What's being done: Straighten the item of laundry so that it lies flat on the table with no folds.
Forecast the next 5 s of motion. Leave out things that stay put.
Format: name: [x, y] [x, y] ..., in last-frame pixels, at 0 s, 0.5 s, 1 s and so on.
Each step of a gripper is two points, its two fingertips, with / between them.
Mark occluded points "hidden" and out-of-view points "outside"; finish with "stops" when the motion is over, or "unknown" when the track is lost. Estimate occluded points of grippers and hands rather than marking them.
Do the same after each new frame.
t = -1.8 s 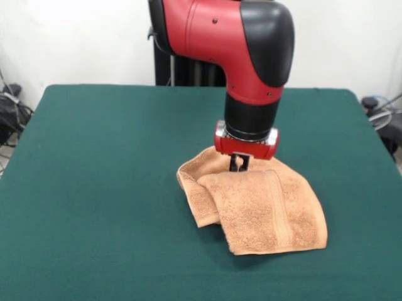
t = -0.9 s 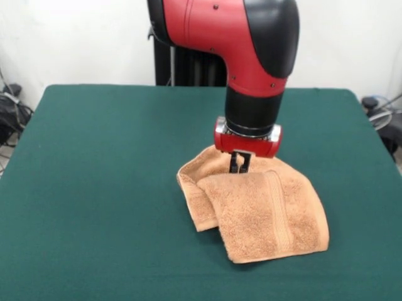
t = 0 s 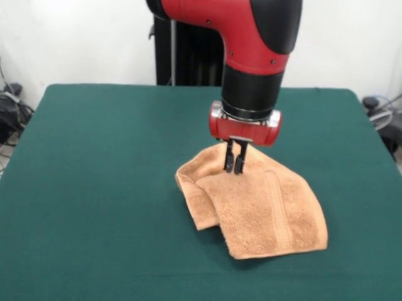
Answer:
gripper: [235, 173]/[235, 173] [235, 169]/[235, 169] [236, 161]/[236, 161] [233, 151]/[233, 151] [232, 148]/[232, 148] [232, 150]/[232, 150] [231, 166]/[231, 166] [235, 183]/[235, 183] [235, 191]/[235, 191] stops

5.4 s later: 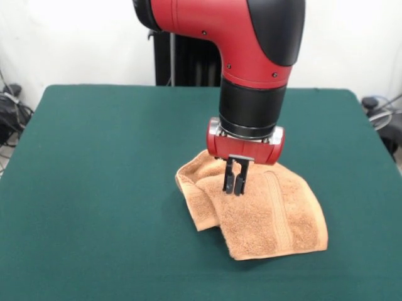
gripper: [235, 193]/[235, 193] [235, 193]/[235, 193] [235, 192]/[235, 192] [235, 192]/[235, 192] [236, 192]/[236, 192] [236, 192]/[236, 192] [235, 192]/[235, 192] [232, 194]/[232, 194] [230, 195]/[230, 195] [242, 198]/[219, 194] [245, 198]/[220, 194]

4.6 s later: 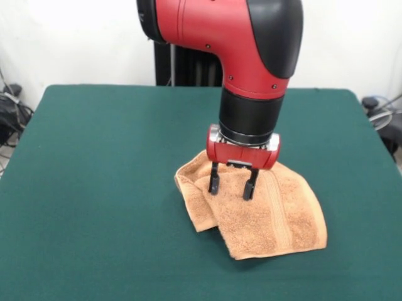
gripper: [234, 197]/[227, 196] [245, 198]/[220, 194] [244, 199]/[219, 195] [240, 202]/[215, 198] [234, 210]/[209, 206] [230, 211]/[212, 208] [221, 210]/[221, 210] stops

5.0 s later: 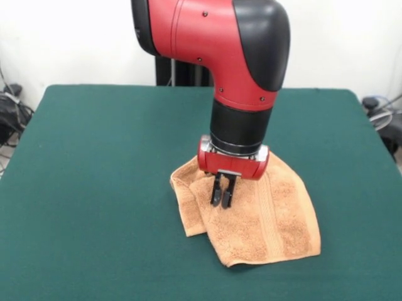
orange towel: [249, 206] [249, 203] [249, 200] [249, 198] [249, 195] [250, 193] [253, 190] [258, 187] [264, 199] stops
gripper: [222, 206]/[222, 206] [223, 200]/[223, 200] [224, 195]/[224, 195] [225, 190]/[225, 190] [226, 182]/[226, 182] [229, 176]/[229, 176] [244, 172]/[244, 172] [257, 166]/[257, 166] [256, 156]/[256, 156] [247, 143]/[247, 143] [236, 148]/[236, 148]

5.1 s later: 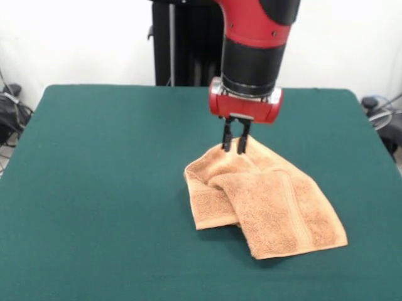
orange towel: [264, 199] [264, 199] [264, 199] [264, 199] [264, 199] [265, 204] [266, 207] stops
gripper: [236, 152]/[234, 152] [251, 161]/[228, 157] [252, 163]/[229, 160] [251, 166]/[228, 162] [249, 176]/[227, 172] [248, 188]/[226, 184] [248, 192]/[226, 189] [254, 185]/[230, 181] [261, 178]/[235, 174] [259, 164]/[234, 161] [253, 156]/[229, 152]

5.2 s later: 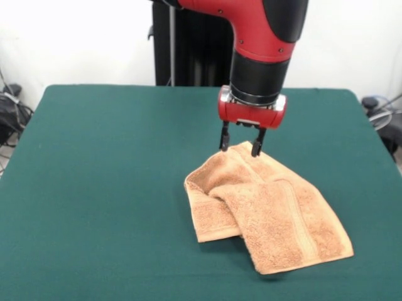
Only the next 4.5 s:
gripper: [253, 155]/[229, 151] [252, 155]/[229, 151] [253, 162]/[229, 158] [253, 173]/[229, 169] [255, 184]/[229, 180] [256, 193]/[230, 189] [254, 201]/[229, 197] [255, 203]/[230, 199] [257, 202]/[232, 199] [258, 201]/[232, 197]

